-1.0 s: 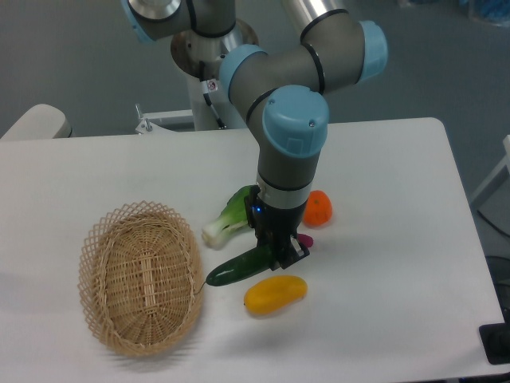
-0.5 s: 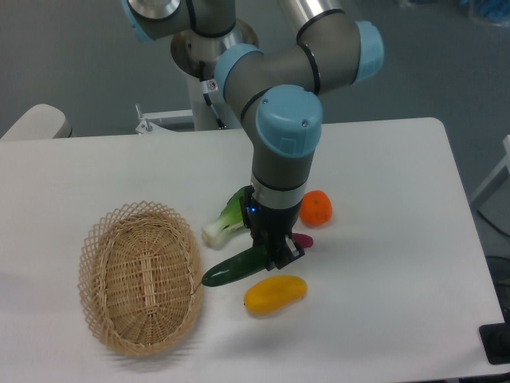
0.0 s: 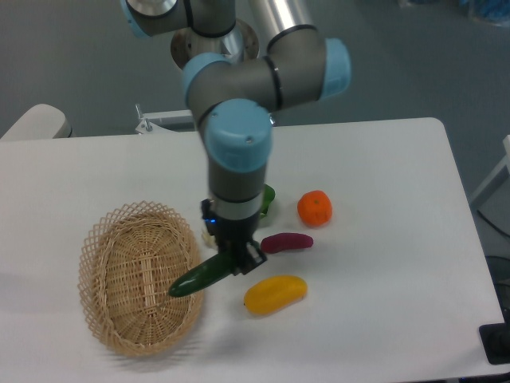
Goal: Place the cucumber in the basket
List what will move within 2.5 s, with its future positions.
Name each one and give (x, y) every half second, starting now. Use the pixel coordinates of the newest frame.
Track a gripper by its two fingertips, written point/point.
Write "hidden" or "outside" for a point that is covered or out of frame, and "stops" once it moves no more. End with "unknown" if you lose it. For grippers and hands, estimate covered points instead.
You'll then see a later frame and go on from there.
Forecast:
dark green cucumber: (206, 273) (164, 279) (145, 280) (142, 280) (145, 285) (147, 289)
gripper: (236, 268)/(229, 260) (187, 263)/(177, 257) (162, 265)/(153, 261) (159, 271)/(150, 266) (170, 287)/(134, 266) (225, 304)/(180, 286)

